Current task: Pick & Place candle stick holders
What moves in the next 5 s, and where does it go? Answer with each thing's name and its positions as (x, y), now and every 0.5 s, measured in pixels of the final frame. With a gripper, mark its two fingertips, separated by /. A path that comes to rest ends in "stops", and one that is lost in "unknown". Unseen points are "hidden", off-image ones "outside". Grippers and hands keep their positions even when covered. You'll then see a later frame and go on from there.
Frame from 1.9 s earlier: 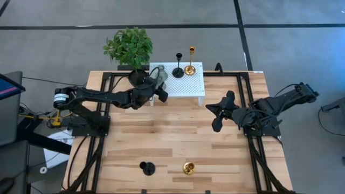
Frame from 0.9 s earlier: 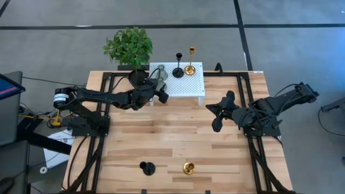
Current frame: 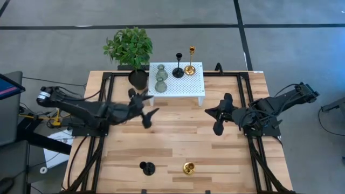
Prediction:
black candlestick holder: (147, 168) (147, 168) (147, 168) (147, 168) (147, 168) (147, 168) (147, 167) (148, 165) (155, 155) (168, 125) (178, 92)
left gripper: (154, 96)/(160, 108) (154, 119)/(155, 125) (145, 143)/(145, 145) (140, 158)/(139, 159) (143, 162)/(141, 165) (150, 163)/(144, 170) (151, 163)/(147, 169) (150, 163)/(148, 166) (158, 154)/(156, 157) (169, 124)/(169, 127) (178, 92)/(180, 94)
right gripper: (205, 110)/(205, 112) (204, 121)/(204, 123) (203, 127)/(203, 129) (201, 130)/(201, 132) (199, 129)/(199, 131) (198, 127)/(198, 128) (198, 127)/(198, 128) (198, 127)/(198, 128) (199, 126)/(199, 128) (205, 125)/(205, 126) (217, 129)/(217, 130)

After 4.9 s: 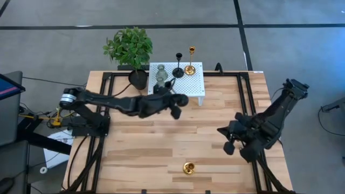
black candlestick holder: (178, 94) (179, 81) stops
left gripper: (178, 94)/(180, 97) (177, 80)/(180, 83) (176, 76)/(180, 78) (176, 76)/(180, 78) (176, 77)/(180, 79) (176, 77)/(180, 79) (176, 77)/(181, 80) (174, 75)/(184, 81) (173, 71)/(183, 78) (173, 84)/(180, 96) (164, 119)/(165, 121)
right gripper: (217, 129)/(217, 130) (220, 132)/(220, 133) (220, 132)/(220, 133) (220, 132)/(220, 133) (221, 132)/(221, 133) (221, 132)/(221, 133) (221, 131)/(221, 133) (221, 131)/(221, 133) (221, 131)/(221, 133) (220, 131)/(220, 132) (213, 144)/(213, 145)

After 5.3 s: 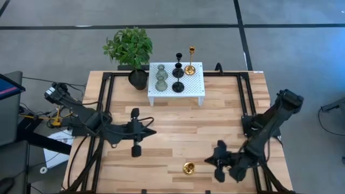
gold candlestick holder: (189, 168) (189, 168) (189, 168) (187, 171) (187, 170) (185, 161) (189, 131) (197, 93) (194, 80) stops
left gripper: (157, 131)/(157, 133) (143, 144)/(143, 145) (141, 148)/(141, 149) (141, 148)/(141, 149) (141, 148)/(141, 149) (141, 148)/(141, 149) (141, 148)/(141, 149) (141, 144)/(141, 145) stops
right gripper: (204, 160)/(204, 161) (194, 169)/(195, 171) (191, 167)/(192, 170) (189, 166)/(190, 174) (187, 167)/(188, 172) (183, 158)/(183, 161) (187, 126)/(188, 129) (195, 88)/(196, 91) (193, 75)/(194, 79) stops

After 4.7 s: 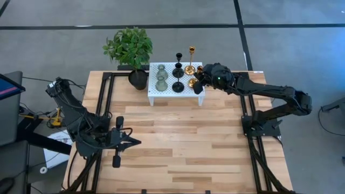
left gripper: (142, 142)/(142, 143) (142, 142)/(142, 143) (142, 142)/(142, 143) (142, 142)/(142, 143) (142, 142)/(142, 143) (142, 143)/(142, 144) (146, 141)/(146, 143) (150, 129)/(150, 130) (148, 112)/(148, 113) (138, 103)/(138, 104) (124, 99)/(124, 100)
right gripper: (195, 73)/(195, 77) (194, 74)/(194, 77) (196, 72)/(191, 76) (201, 73)/(194, 79) (201, 87)/(197, 91) (203, 100)/(202, 102) (216, 102)/(216, 103) (227, 102)/(227, 103) (233, 103)/(233, 105) (240, 101)/(240, 103) (247, 97)/(247, 99)

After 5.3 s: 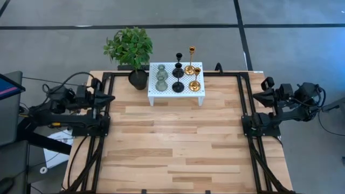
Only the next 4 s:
left gripper: (115, 97)/(115, 98) (119, 96)/(119, 98) (127, 104)/(127, 105) (136, 111)/(136, 112) (139, 114)/(139, 115) stops
right gripper: (252, 95)/(252, 96) (244, 96)/(244, 98) (229, 109)/(229, 111) (219, 115)/(219, 116) stops

